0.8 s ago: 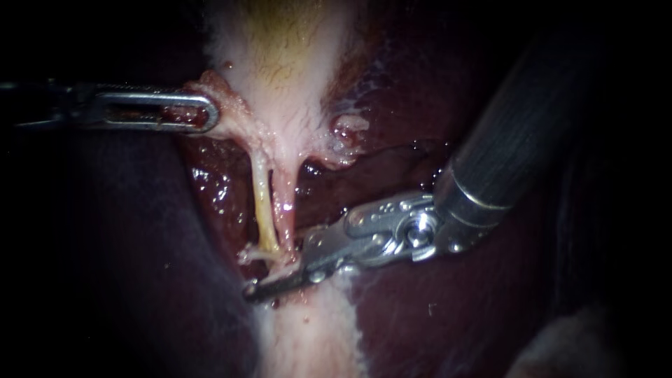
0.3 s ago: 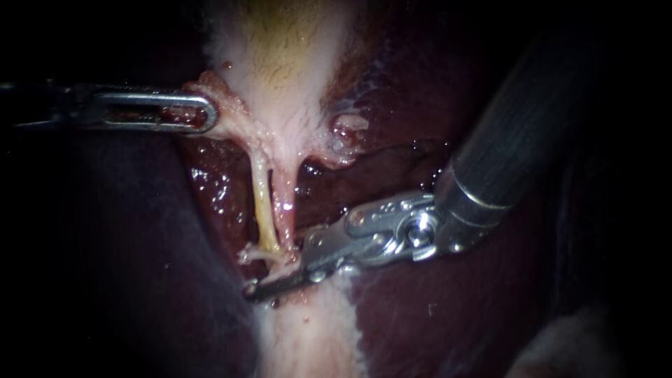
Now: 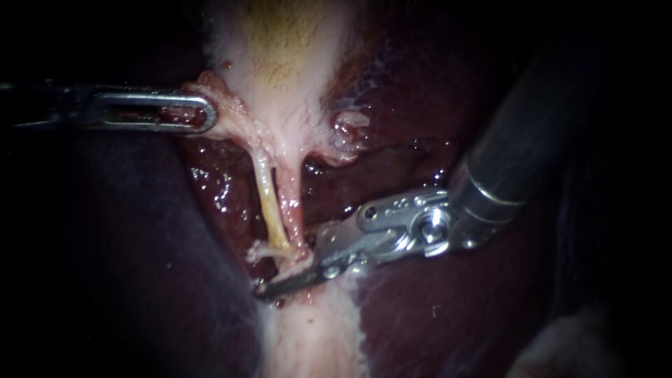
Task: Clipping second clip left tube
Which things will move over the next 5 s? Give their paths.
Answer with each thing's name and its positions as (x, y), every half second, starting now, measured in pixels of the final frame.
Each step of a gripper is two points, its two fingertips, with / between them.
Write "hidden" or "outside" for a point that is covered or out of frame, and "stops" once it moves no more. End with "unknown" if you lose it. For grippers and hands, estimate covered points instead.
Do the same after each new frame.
white surgical clip: (293, 265) (320, 244) (341, 232) (355, 225) (341, 232) (329, 230) (319, 226) (304, 224) (285, 235) (278, 247) (267, 271)
white locked clip: (271, 252) (280, 248) (280, 247) (280, 247) (280, 247) (279, 246) (277, 245) (275, 245) (274, 246) (272, 251) (261, 269)
yellow tube: (269, 203) (272, 200) (272, 200) (272, 200) (272, 200) (271, 199) (269, 198) (269, 197) (269, 198) (268, 202) (258, 213)
pink tube: (292, 206) (301, 202) (301, 202) (301, 202) (300, 202) (302, 199) (303, 196) (303, 194) (302, 196) (301, 200) (301, 206)
right gripper: (257, 294)/(266, 243) (286, 276)/(291, 222) (304, 264)/(310, 211) (317, 258)/(321, 205) (300, 268)/(306, 212) (290, 263)/(296, 209) (282, 257)/(288, 205) (268, 254)/(276, 204) (247, 265)/(258, 213) (240, 278)/(252, 226) (227, 308)/(232, 251)

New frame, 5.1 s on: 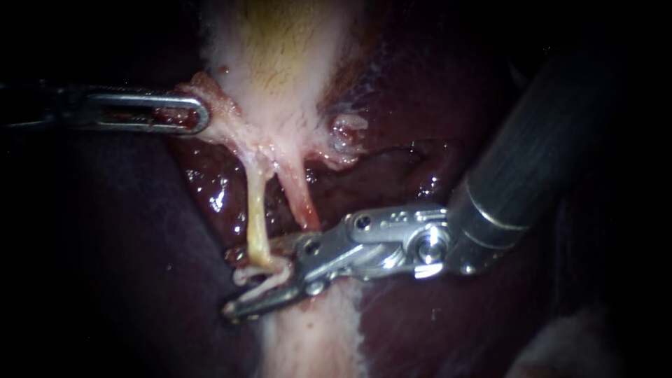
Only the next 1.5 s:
white surgical clip: (265, 276) (259, 276) (252, 268) (249, 266)
right gripper: (224, 315)/(228, 256) (218, 314)/(223, 257) (215, 285)/(217, 267) (211, 277)/(212, 269)

